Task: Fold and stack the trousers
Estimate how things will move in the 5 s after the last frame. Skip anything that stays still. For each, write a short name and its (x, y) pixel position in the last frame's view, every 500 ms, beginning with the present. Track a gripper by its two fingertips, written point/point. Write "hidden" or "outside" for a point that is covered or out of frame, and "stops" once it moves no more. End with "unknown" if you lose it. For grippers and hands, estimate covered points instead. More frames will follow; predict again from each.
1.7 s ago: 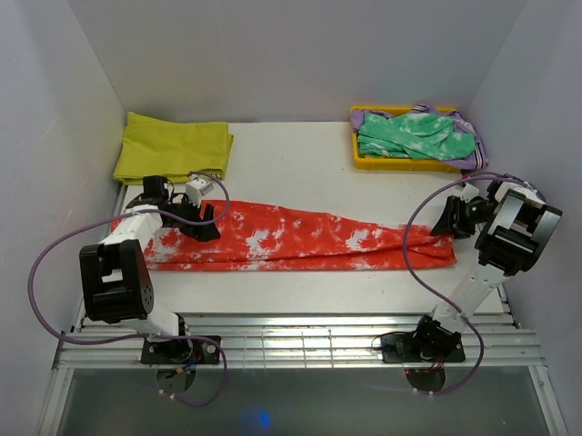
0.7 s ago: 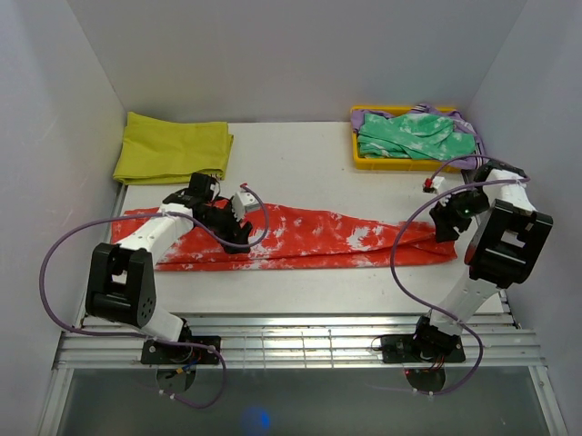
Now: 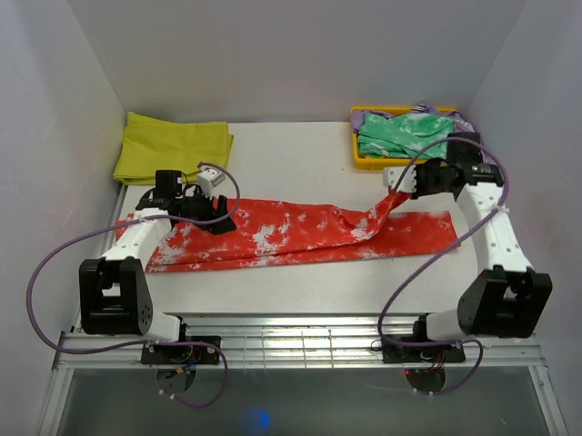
red tie-dye trousers: (276, 233) (273, 234) (270, 235) (270, 235) (270, 235) (270, 236) (270, 242) stops
robot's left gripper: (223, 218)/(236, 227) (216, 214)/(230, 221) (217, 224)/(232, 232) (299, 222)/(304, 238) (320, 243)/(322, 252) (321, 247)/(321, 247) (317, 270)/(317, 270) (320, 270)/(320, 270) (315, 268)/(315, 268) stops
robot's right gripper: (410, 179)/(410, 179) (353, 236)/(353, 236) (434, 251)/(431, 222) (468, 196)/(486, 173) (450, 220)/(468, 220) (448, 220)/(466, 222) (453, 219)/(468, 221) (438, 249)/(449, 251) (415, 220)/(428, 218) (437, 223)/(450, 221) (442, 245)/(453, 242)

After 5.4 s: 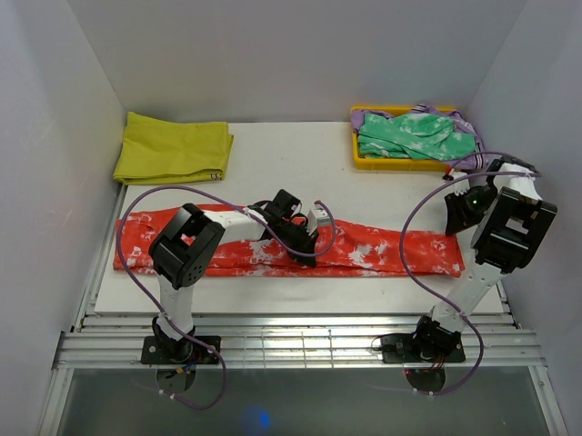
robot's left gripper: (313, 268)/(313, 268) (314, 268)/(314, 268) (314, 268)/(314, 268) (314, 268)/(314, 268) (314, 268)/(314, 268) (314, 268)/(314, 268) (314, 268)/(314, 268) (312, 267)/(313, 270) (282, 267)/(285, 279) (225, 247)/(230, 257) (211, 245)/(217, 253)
robot's right gripper: (446, 235)/(451, 233) (441, 257)/(451, 252) (438, 251)/(449, 246) (445, 242)/(455, 238) (446, 252)/(452, 250) (455, 233)/(455, 233) (451, 245)/(461, 242) (446, 233)/(456, 229) (417, 252)/(423, 248) (356, 255)/(357, 247) (362, 259)/(363, 252)

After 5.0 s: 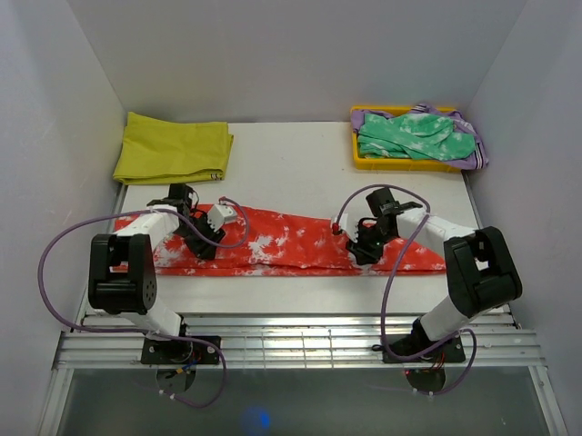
red tie-dye trousers: (271, 243) (292, 229) (293, 229) (293, 229) (293, 229) (293, 229) (293, 229) (293, 229) (292, 230) (291, 236) (291, 237)
robot's left gripper: (208, 248)/(214, 257) (225, 232)/(230, 239) (211, 226)/(216, 236) (201, 236)/(205, 248) (201, 239)/(205, 249) (201, 239)/(205, 249) (201, 239)/(205, 249) (203, 245)/(203, 245) (195, 239)/(195, 239) (196, 270)/(196, 270) (195, 259)/(195, 259)
robot's right gripper: (359, 263)/(360, 256) (385, 246)/(388, 239) (340, 235)/(341, 225) (317, 249)/(318, 238) (320, 252)/(321, 237) (314, 251)/(315, 238) (311, 254)/(311, 246) (311, 249)/(311, 248) (315, 246)/(315, 246) (321, 259)/(322, 255) (323, 260)/(324, 251)

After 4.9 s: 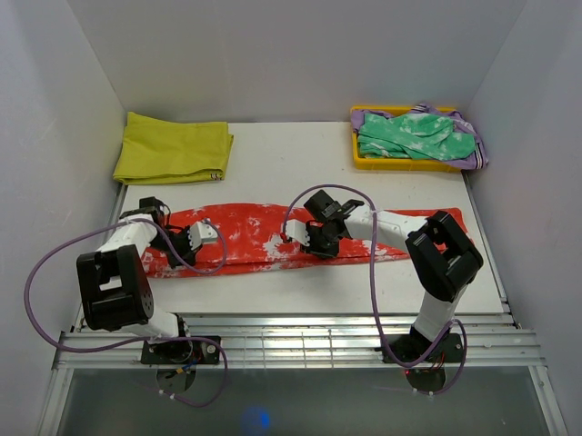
robot's left gripper: (195, 263)/(195, 263) (195, 259)/(195, 259) (195, 259)/(195, 259) (191, 253)/(191, 253) (197, 288)/(197, 288) (197, 280)/(197, 280) (188, 228)/(194, 246) (205, 169)/(215, 181) (233, 196)/(236, 200) (240, 206)/(240, 206) (238, 220)/(238, 220)
robot's right gripper: (322, 258)/(322, 254) (324, 258)/(324, 255) (327, 254)/(327, 254) (329, 247)/(329, 247) (331, 262)/(331, 261) (332, 261)/(332, 261) (328, 270)/(329, 254) (299, 210)/(305, 195) (295, 160)/(312, 143) (289, 170)/(303, 159) (286, 183)/(293, 179)

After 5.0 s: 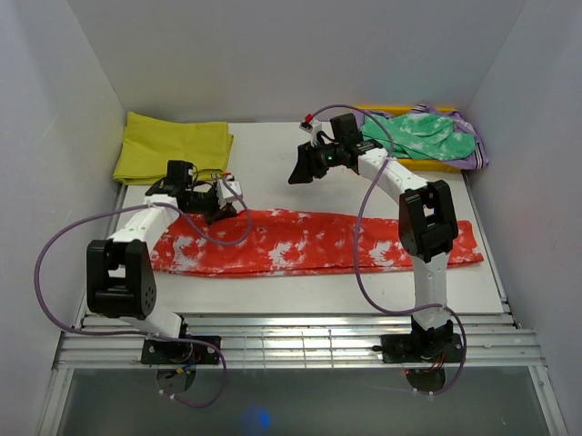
red tie-dye trousers: (289, 243) (295, 250) (295, 250) (295, 250) (295, 250) (295, 252) (295, 256) (292, 257) (293, 255) (294, 250) (292, 246)
robot's left gripper: (238, 214)/(238, 214) (237, 235)/(237, 235) (235, 227)/(235, 227) (236, 227)/(236, 227) (236, 228)/(236, 228) (235, 228)/(235, 228) (226, 209)/(232, 219) (232, 213)/(243, 223) (231, 229)/(233, 230) (222, 226)/(222, 226) (208, 191)/(222, 197)
robot's right gripper: (288, 182)/(295, 178) (268, 221)/(274, 216) (263, 235)/(269, 230) (269, 249)/(271, 246) (264, 227)/(270, 207) (270, 229)/(270, 227) (276, 249)/(276, 249) (272, 255)/(273, 251) (283, 244)/(284, 239) (299, 247)/(306, 222) (298, 251)/(308, 230)

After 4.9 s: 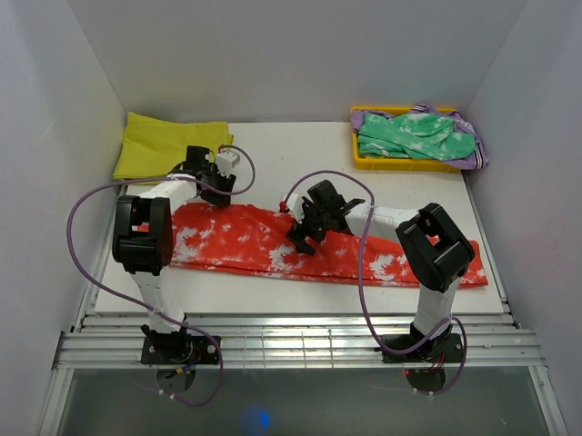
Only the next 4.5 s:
red tie-dye trousers: (292, 245) (294, 249) (294, 242) (295, 233) (293, 233) (293, 233) (293, 233) (291, 233) (288, 232) (279, 231)
robot's left gripper: (219, 197)/(228, 203) (176, 218)/(191, 221) (168, 250)/(182, 248) (171, 247)/(184, 242) (162, 246)/(175, 241) (161, 246)/(175, 241) (161, 244)/(176, 239) (147, 230)/(170, 228) (158, 245)/(171, 242) (159, 245)/(171, 242)
robot's right gripper: (298, 251)/(307, 227) (319, 239)/(333, 222) (382, 263)/(399, 247) (377, 229)/(395, 216) (458, 228)/(488, 229) (454, 245)/(475, 250) (463, 244)/(464, 244) (479, 222)/(480, 223) (375, 196)/(376, 196) (313, 206)/(314, 206)

